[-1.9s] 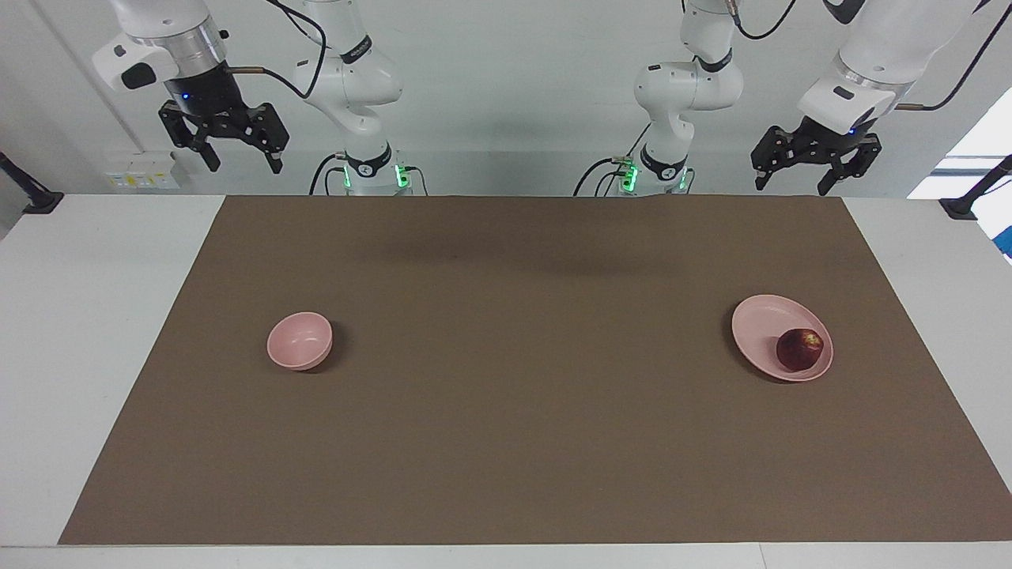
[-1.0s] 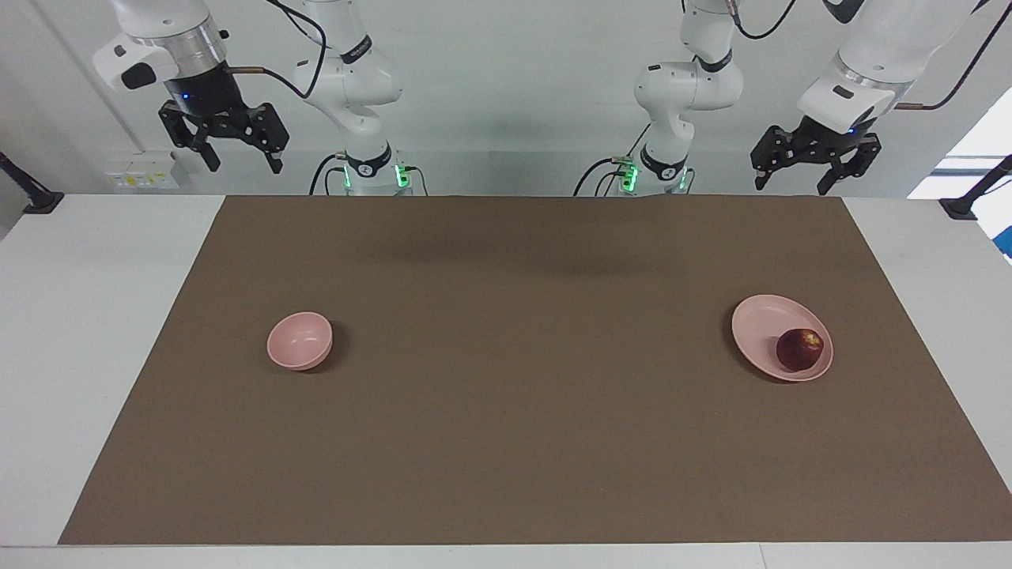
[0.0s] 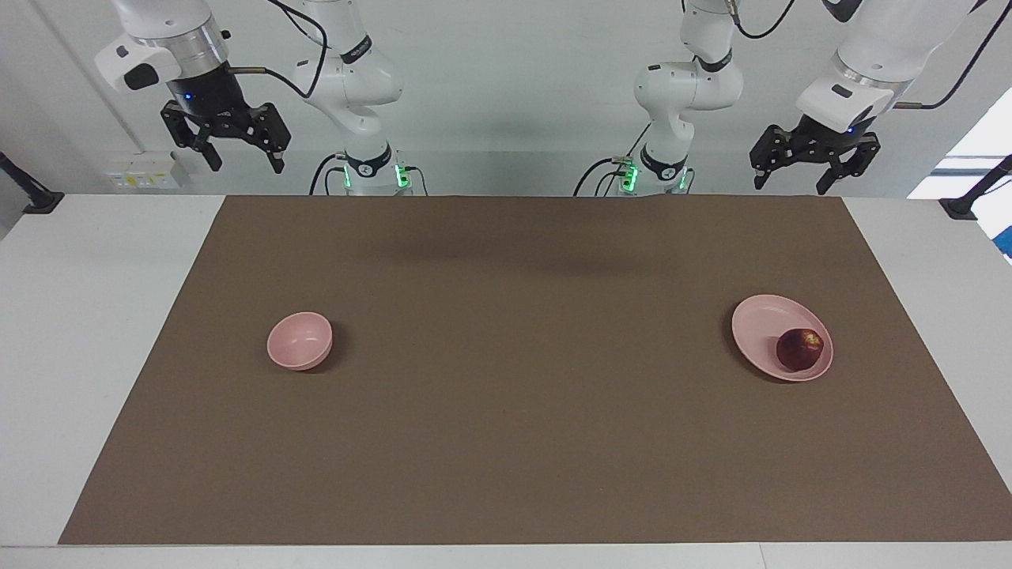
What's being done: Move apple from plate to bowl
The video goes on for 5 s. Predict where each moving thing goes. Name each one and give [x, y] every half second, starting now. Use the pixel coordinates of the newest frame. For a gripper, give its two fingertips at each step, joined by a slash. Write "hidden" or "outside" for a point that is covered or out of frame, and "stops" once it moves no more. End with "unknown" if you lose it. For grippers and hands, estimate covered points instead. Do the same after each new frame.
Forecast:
robot's left gripper: [759, 184]/[818, 188] [761, 185]/[819, 189] [766, 205]/[823, 208] [774, 242]/[826, 242] [780, 277]/[828, 274] [778, 310]/[823, 307] [785, 332]/[830, 329] [789, 342]/[834, 340] [788, 345]/[834, 343] [786, 346]/[830, 344] [791, 348]/[823, 347]

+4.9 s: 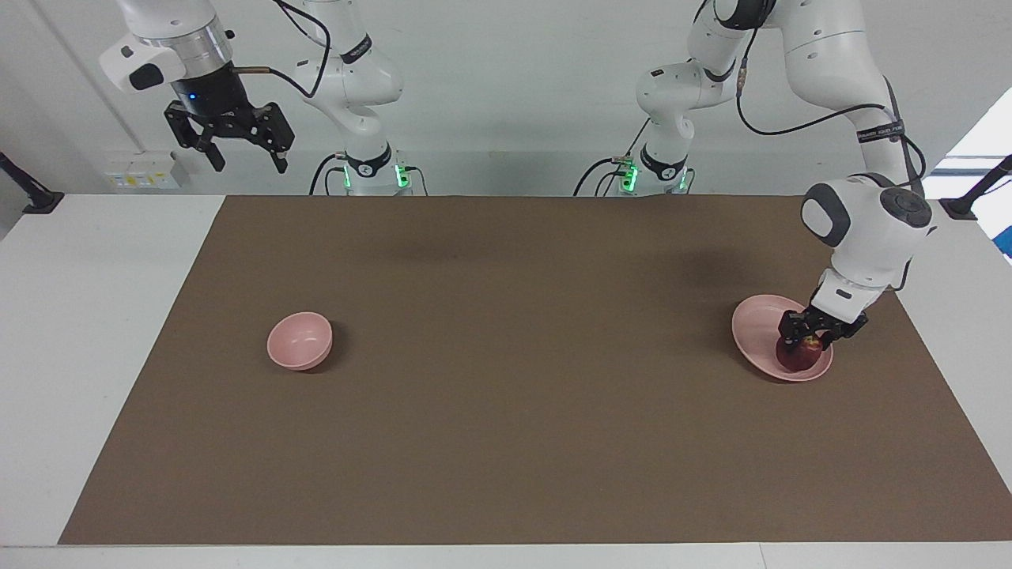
dark red apple: [800, 349] [800, 345] [767, 331] [683, 310] [630, 292] [566, 260] [536, 250] stops
robot's left gripper: [791, 348]/[823, 347] [797, 348]/[829, 347] [769, 327]/[802, 330] [677, 302]/[702, 313] [606, 273]/[625, 290] [565, 250]/[581, 268] [539, 240]/[553, 260] stops
robot's right gripper: [222, 166]/[281, 168] [223, 166]/[281, 168] [237, 169]/[292, 170] [294, 173]/[340, 177] [340, 190]/[375, 199] [387, 209]/[407, 227] [433, 209]/[446, 233] [465, 220]/[476, 245] [494, 227]/[505, 253] [508, 231]/[520, 257] [515, 227]/[528, 252]

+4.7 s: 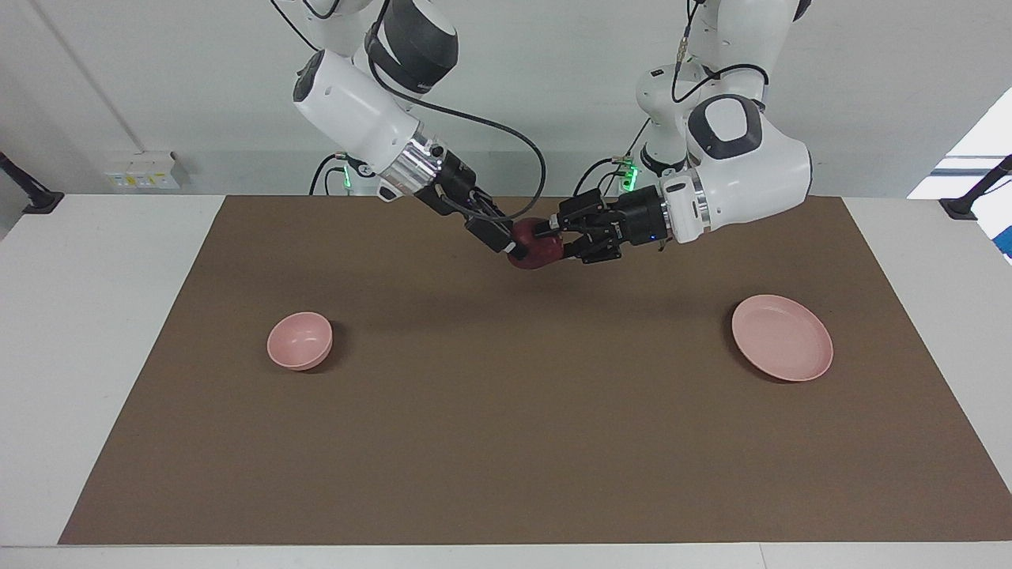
dark red apple: [534, 243] [534, 243] [534, 243] [534, 243] [534, 245] [521, 253] [469, 269] [397, 289] [331, 308] [301, 322] [288, 337]
robot's left gripper: [536, 233]/[549, 254] [536, 233]/[549, 255] [536, 234]/[549, 255] [537, 235]/[550, 256] [538, 229]/[553, 254] [540, 217]/[558, 245] [558, 231]/[587, 257] [626, 264]/[667, 280] [664, 275]/[713, 286] [681, 278]/[732, 286] [686, 278]/[737, 286]
robot's right gripper: [511, 229]/[524, 254] [515, 227]/[528, 253] [519, 233]/[530, 253] [520, 233]/[531, 253] [520, 234]/[531, 254] [506, 242]/[517, 261] [457, 261]/[479, 274] [381, 287]/[417, 291] [302, 310]/[342, 308] [263, 337]/[302, 334] [268, 339]/[306, 336]

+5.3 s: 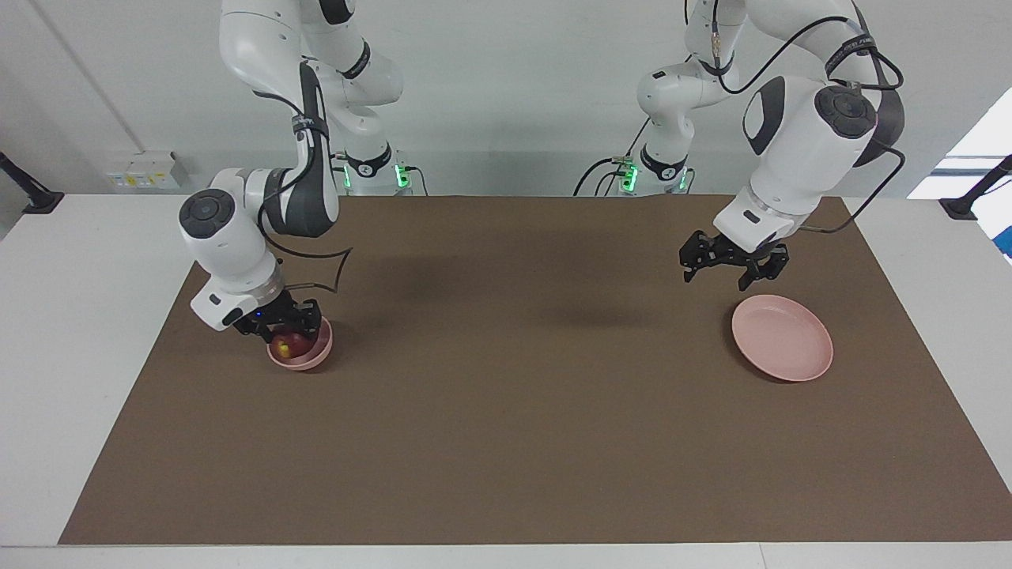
robot's left gripper: [689, 278]/[740, 285] [700, 280]/[752, 286] [723, 279]/[778, 283] [755, 254]/[815, 257] [754, 211]/[815, 214] [752, 208]/[811, 212] [745, 203]/[805, 208] [749, 196]/[807, 202] [755, 189]/[812, 195] [759, 181]/[817, 186] [760, 181]/[817, 186]
robot's right gripper: [272, 339]/[309, 336] [276, 342]/[313, 338] [273, 343]/[317, 339] [260, 342]/[309, 338] [243, 293]/[297, 292] [233, 218]/[288, 222] [206, 162]/[264, 166] [219, 166]/[276, 170] stops

